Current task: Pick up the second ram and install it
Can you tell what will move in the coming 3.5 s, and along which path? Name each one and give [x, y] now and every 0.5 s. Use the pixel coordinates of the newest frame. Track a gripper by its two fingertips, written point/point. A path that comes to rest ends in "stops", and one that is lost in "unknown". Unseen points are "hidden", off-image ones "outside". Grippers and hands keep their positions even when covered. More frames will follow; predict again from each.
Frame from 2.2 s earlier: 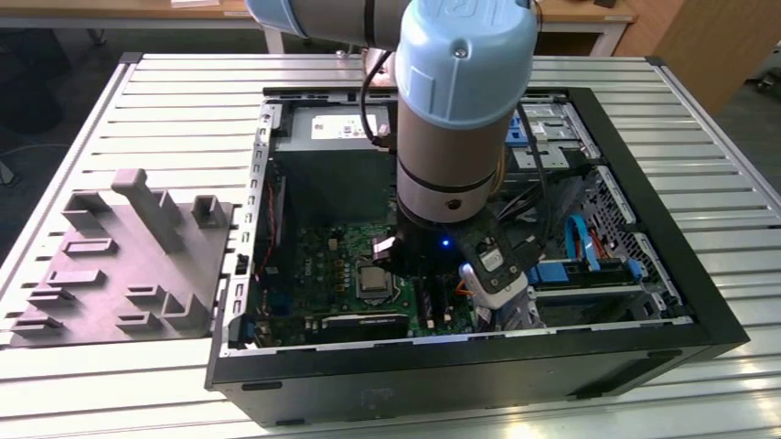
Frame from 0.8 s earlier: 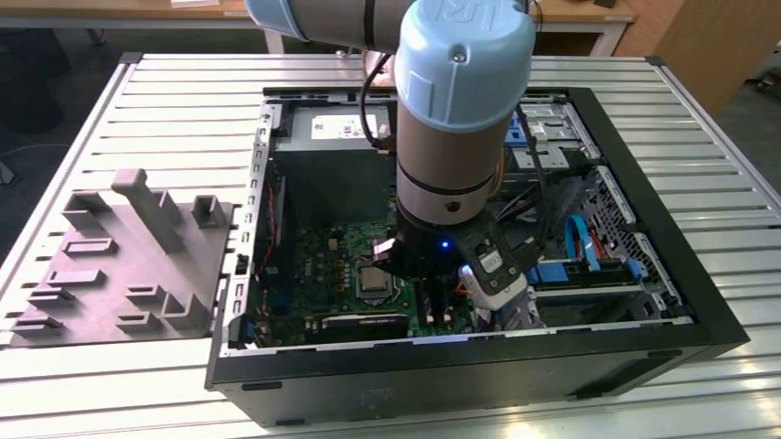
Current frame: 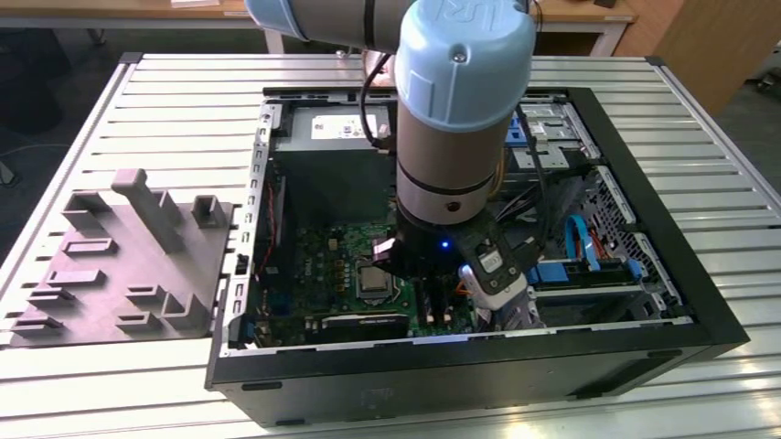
gripper: [431, 290]/[431, 290] [432, 287]/[432, 287] [433, 281]/[433, 281] [434, 276]/[434, 276] [434, 275]/[434, 275] [433, 270]/[433, 270] [432, 264]/[431, 264] [430, 258]/[430, 258]

